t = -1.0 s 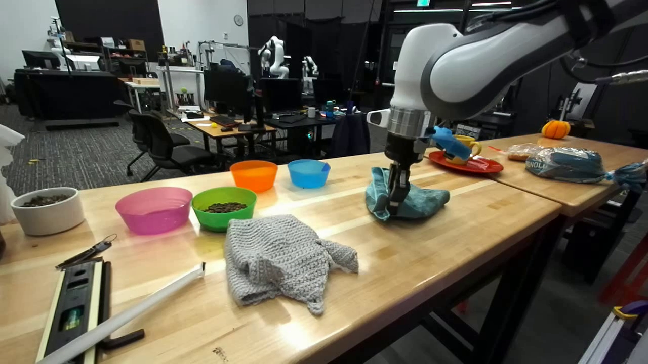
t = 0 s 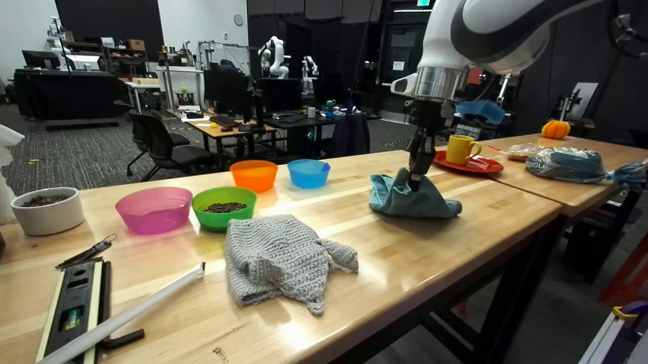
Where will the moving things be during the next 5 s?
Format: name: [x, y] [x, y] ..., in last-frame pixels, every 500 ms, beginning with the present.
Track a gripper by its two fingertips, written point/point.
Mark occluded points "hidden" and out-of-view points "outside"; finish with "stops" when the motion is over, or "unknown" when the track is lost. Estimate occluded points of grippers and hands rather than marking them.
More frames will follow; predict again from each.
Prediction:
gripper: [410, 192]/[411, 193] [413, 175]/[413, 175] [399, 171]/[399, 171] [390, 176]/[390, 177] [391, 169]/[391, 174] [395, 154]/[393, 163] [394, 159]/[390, 164] [391, 167]/[390, 168] [390, 173]/[390, 173] [390, 178]/[390, 178] [392, 173]/[392, 173]

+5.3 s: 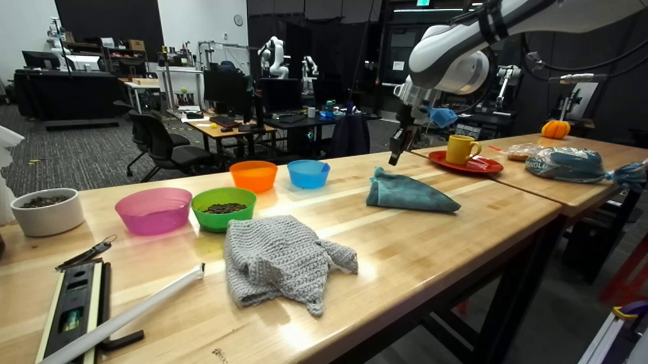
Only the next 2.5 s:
gripper: [392, 165]/[392, 165] [403, 163]/[402, 164] [411, 170]/[404, 170] [423, 173]/[412, 173] [440, 169]/[429, 169] [459, 164]/[451, 164]

